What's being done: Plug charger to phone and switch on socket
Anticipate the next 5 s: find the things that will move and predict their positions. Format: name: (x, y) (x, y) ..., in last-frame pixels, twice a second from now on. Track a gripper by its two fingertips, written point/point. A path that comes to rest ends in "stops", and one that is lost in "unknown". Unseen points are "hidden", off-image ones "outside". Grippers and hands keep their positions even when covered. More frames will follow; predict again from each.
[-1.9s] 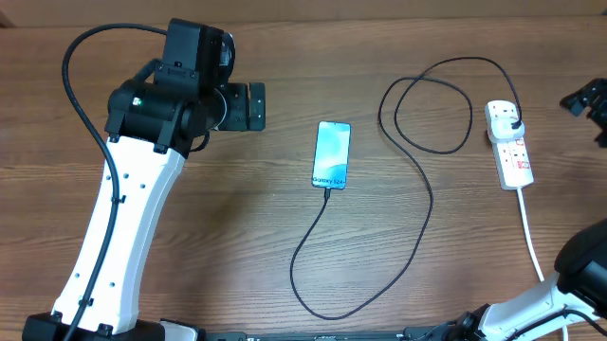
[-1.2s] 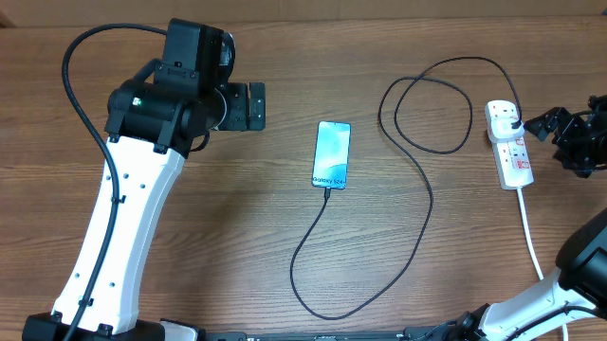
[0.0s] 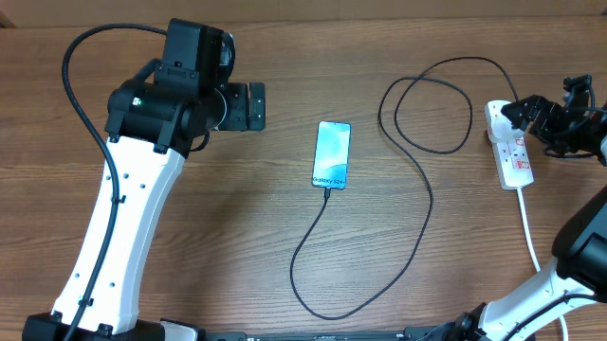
robot's right gripper: (504, 111)/(530, 128) (502, 119)/(529, 136) (499, 122)/(526, 140) (489, 121)/(518, 138) (489, 122)/(519, 138) (488, 124)/(519, 140) (488, 124)/(518, 141) (486, 123)/(515, 140) (486, 122)/(515, 141) (494, 122)/(522, 145) (521, 105)/(558, 128)

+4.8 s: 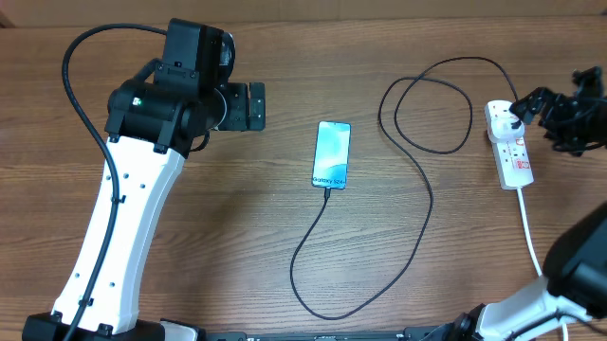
robot's left gripper: (203, 106)/(258, 106) (203, 106)/(258, 106) (203, 106)/(258, 106) (203, 106)/(258, 106) (203, 106)/(258, 106) (203, 106)/(258, 106) (201, 98)/(256, 98) (191, 120)/(247, 122) (173, 131)/(228, 135) (167, 164)/(222, 172) (155, 184)/(208, 186)

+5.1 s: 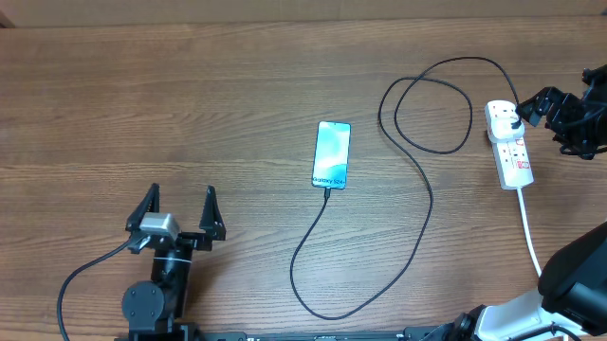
robot's left gripper: (159, 187)/(211, 189) (157, 202)/(206, 199) stops
robot's right gripper: (519, 111)/(556, 135) (519, 111)/(556, 135) (519, 111)/(555, 135) (519, 111)/(556, 135) (519, 111)/(556, 135) (518, 112)/(555, 136) (480, 85)/(518, 97) (453, 103)/(495, 102) (438, 148)/(486, 138) (426, 179)/(473, 165) (421, 196)/(467, 183)

